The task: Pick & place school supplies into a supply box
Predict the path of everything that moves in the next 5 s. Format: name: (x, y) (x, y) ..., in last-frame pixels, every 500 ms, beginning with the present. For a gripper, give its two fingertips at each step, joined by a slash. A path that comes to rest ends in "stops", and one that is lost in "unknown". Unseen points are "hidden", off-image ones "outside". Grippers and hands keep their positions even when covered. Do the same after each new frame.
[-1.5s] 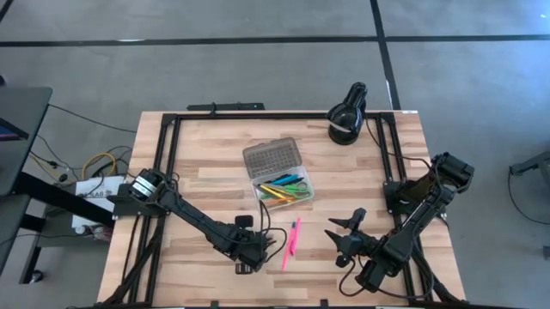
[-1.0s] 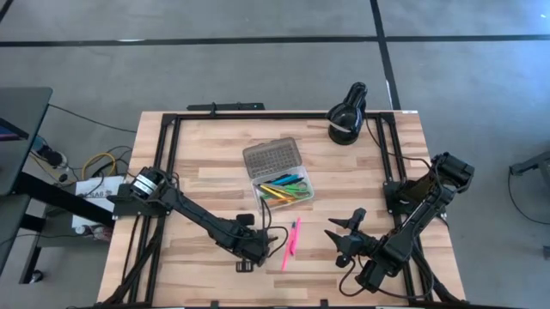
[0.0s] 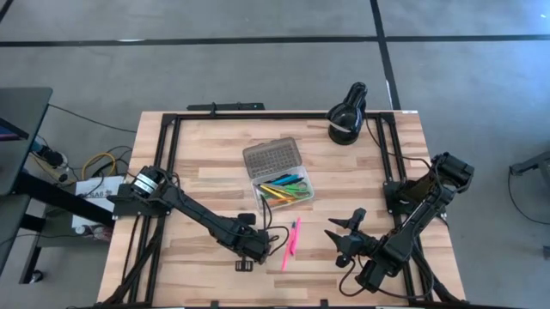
black pen: hidden hidden hidden (269, 235) hidden hidden hidden (285, 181) stops
robot's left gripper: (252, 239)/(252, 243) (252, 241)/(252, 241) (253, 240)/(253, 241) (266, 227)/(266, 228) (276, 187)/(276, 188) (279, 178)/(280, 181) (274, 185)/(274, 193) (258, 216)/(258, 224) (246, 225)/(249, 232) stops
robot's right gripper: (325, 230)/(329, 220) (325, 230)/(329, 220) (325, 230)/(329, 220) (325, 230)/(329, 220) (325, 230)/(328, 220) (325, 230)/(328, 220) (320, 231)/(322, 221) (306, 245)/(303, 236) (300, 244)/(296, 238) (297, 246)/(293, 240) (299, 239)/(296, 233)

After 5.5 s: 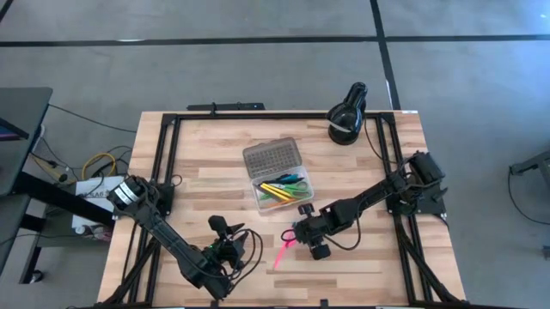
robot's right gripper: (305, 238)/(303, 234) (306, 239)/(305, 238) (307, 240)/(306, 237) (309, 239)/(308, 238) (309, 240)/(309, 239) (309, 240)/(309, 238) (309, 240)/(309, 239) (309, 240)/(309, 239) (308, 235)/(307, 234) (299, 217)/(299, 216) (290, 189)/(290, 188)

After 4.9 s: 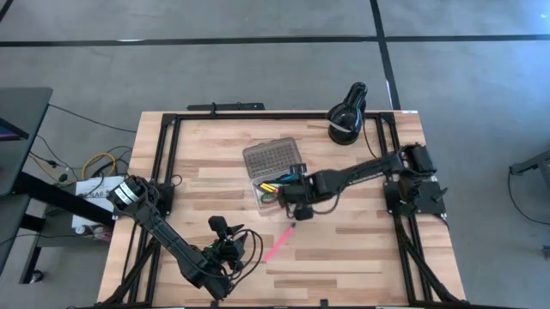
robot's left gripper: (244, 225)/(247, 232) (244, 224)/(247, 232) (246, 225)/(249, 233) (251, 224)/(253, 232) (260, 222)/(262, 230) (282, 230)/(283, 239) (286, 233)/(287, 242) (282, 234)/(283, 242) (271, 238)/(270, 245) stops
robot's right gripper: (292, 191)/(292, 190) (286, 183)/(286, 179) (285, 192)/(285, 184) (292, 205)/(290, 198) (322, 205)/(321, 197) (329, 213)/(328, 206) stops

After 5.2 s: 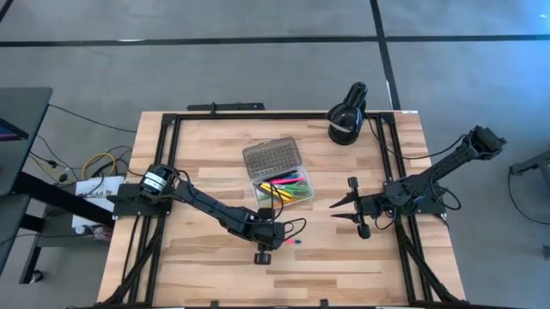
pink pencil with blue eraser: (276, 241) (276, 241) (276, 241) (276, 241) (276, 241) (276, 241) (278, 237) (283, 217) (284, 179) hidden hidden
robot's left gripper: (272, 239)/(272, 244) (276, 238)/(276, 244) (280, 237)/(280, 242) (280, 235)/(279, 241) (279, 236)/(279, 237) (278, 236)/(278, 237) (281, 234)/(281, 234) (284, 211)/(284, 211) (285, 179)/(285, 179) stops

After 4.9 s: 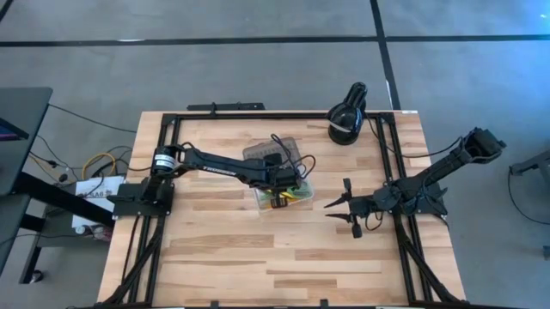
clear plastic supply box: (278, 174) (278, 174) (278, 174) (278, 174) (278, 174) (276, 176) (270, 182) (263, 190) (256, 198) (252, 206) (253, 208)
black pen: hidden hidden (285, 181) (285, 181) (285, 181) (284, 182) (278, 185) (273, 191) (268, 197) (265, 203) (266, 204)
pink pen: hidden hidden (285, 181) (285, 181) (285, 181) (284, 181) (279, 185) (274, 190) (270, 196) (267, 202) (268, 202)
pink pencil with blue eraser: hidden hidden (280, 185) (280, 185) (280, 185) (279, 185) (274, 191) (270, 199) (266, 206) (264, 213) (267, 212)
robot's left gripper: (283, 180)/(283, 182) (274, 170)/(275, 177) (259, 155)/(260, 162) (258, 145)/(260, 152) (253, 154)/(255, 161) (248, 162)/(249, 169) (242, 175)/(243, 182) (240, 192)/(241, 199) (236, 208)/(237, 215) (236, 222)/(237, 229) (245, 225)/(245, 233)
robot's right gripper: (325, 215)/(324, 208) (322, 211)/(321, 204) (303, 216)/(302, 209) (280, 206)/(281, 200) (275, 209)/(276, 203) (275, 211)/(276, 205) (275, 211)/(276, 205) (275, 212)/(276, 205) (275, 213)/(276, 207) (275, 213)/(276, 207) (279, 208)/(281, 202)

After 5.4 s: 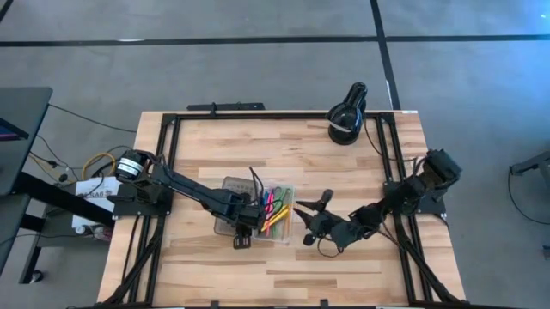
robot's left gripper: (249, 223)/(249, 231) (255, 222)/(255, 229) (257, 219)/(257, 227) (247, 202)/(247, 210) (213, 193)/(214, 201) (211, 202)/(212, 209) (215, 204)/(215, 212) (220, 202)/(220, 209) (223, 201)/(223, 209) stops
robot's right gripper: (293, 208)/(295, 202) (305, 214)/(306, 208) (304, 214)/(304, 208) (303, 211)/(304, 205) (307, 211)/(307, 206) (305, 216)/(305, 210) (304, 213)/(304, 204) (301, 211)/(301, 201) (297, 212)/(296, 202) stops

